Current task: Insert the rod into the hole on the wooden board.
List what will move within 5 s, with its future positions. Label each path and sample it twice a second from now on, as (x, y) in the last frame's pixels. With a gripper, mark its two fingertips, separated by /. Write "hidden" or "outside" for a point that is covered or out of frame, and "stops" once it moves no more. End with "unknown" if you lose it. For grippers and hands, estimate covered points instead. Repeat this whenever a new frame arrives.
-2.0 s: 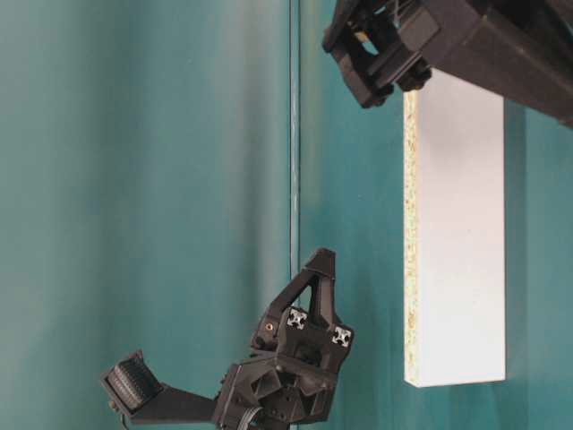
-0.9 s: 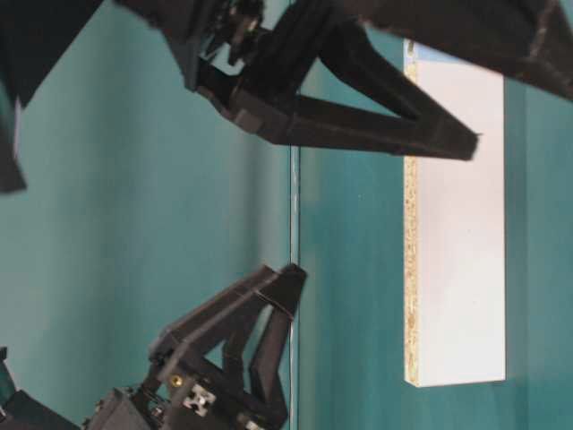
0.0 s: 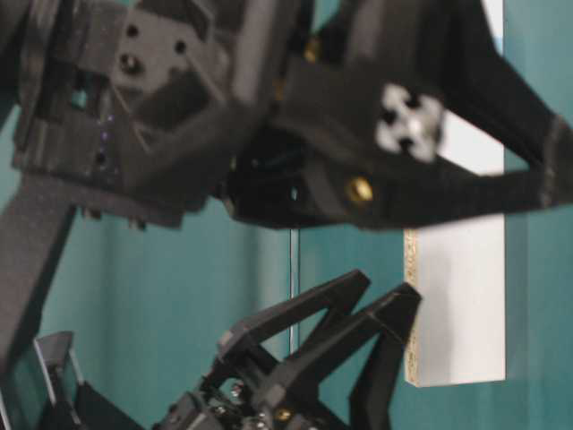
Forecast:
left gripper: (414, 288)/(364, 274) (451, 284)/(399, 273) (466, 289)/(412, 279) stops
right gripper: (571, 177)/(497, 197) (571, 254)/(551, 250) (571, 318)/(571, 293) (571, 339)/(571, 311) (571, 353)/(571, 327) (571, 365)/(571, 342) (571, 359)/(571, 343) (571, 352)/(571, 344) stops

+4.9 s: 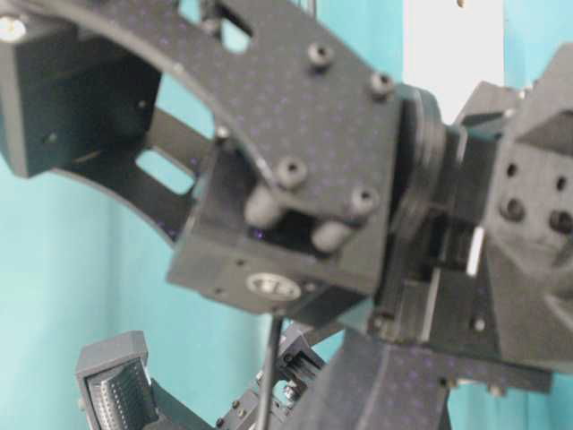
small wooden dowel rod: hidden hidden (526, 272) (396, 215) (324, 154) (298, 135) (289, 129) (289, 125) (309, 103) (332, 79) (340, 65)
left gripper: (468, 291)/(415, 280) (468, 291)/(415, 280) (468, 291)/(415, 280) (468, 291)/(415, 280) (468, 291)/(415, 280) (475, 292)/(419, 280) (488, 286)/(428, 276) (502, 274)/(439, 268) (497, 265)/(443, 263) (486, 261)/(449, 260) (482, 260)/(455, 260)
right gripper: (571, 349)/(571, 345) (571, 349)/(571, 345) (544, 330)/(532, 320) (394, 254)/(386, 245) (311, 186)/(310, 176) (280, 162)/(283, 152) (270, 153)/(275, 145) (269, 149)/(274, 141) (289, 127)/(295, 119) (312, 104)/(318, 96) (319, 90)/(327, 82)

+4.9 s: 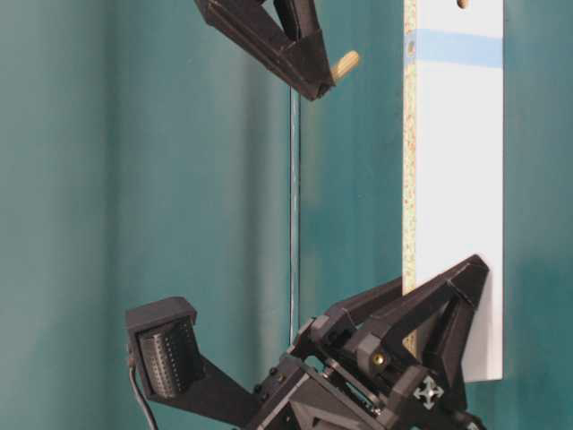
small wooden dowel rod: (341, 69) (337, 55) (350, 66) (364, 61) (378, 60) (393, 57) (398, 54) (399, 49) (400, 43) (411, 49) (411, 43)
left gripper: (483, 260)/(455, 260) (482, 260)/(455, 260) (484, 262)/(456, 262) (487, 266)/(459, 266) stops
right gripper: (321, 94)/(328, 86) (316, 79)/(323, 71) (328, 86)/(336, 78) (340, 80)/(349, 72) (354, 78)/(363, 70) (370, 77)/(379, 69) (375, 74)/(384, 66) (376, 67)/(385, 59) (380, 50)/(388, 43) (395, 60)/(403, 52) (395, 54)/(403, 46)

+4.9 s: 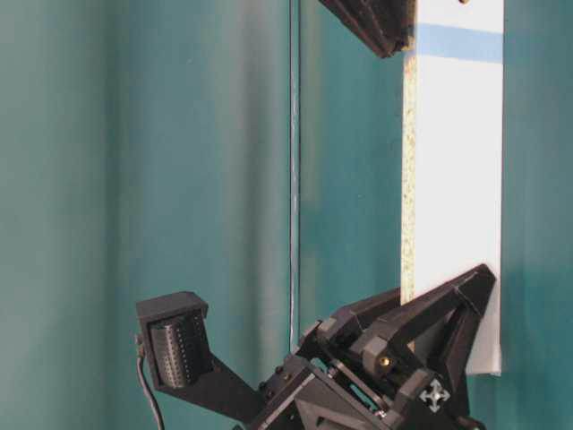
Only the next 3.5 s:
left gripper: (490, 269)/(461, 269) (490, 269)/(461, 269) (490, 271)/(453, 270) (494, 273)/(442, 270) (491, 270)/(421, 264) (421, 270)/(368, 263) (389, 319)/(341, 303) (394, 374)/(345, 348)
right gripper: (395, 54)/(403, 46) (397, 57)/(404, 48) (410, 38)/(394, 47) (421, 15)/(380, 44) (398, 7)/(361, 34) (362, 0)/(329, 18) (335, 0)/(304, 1) outside

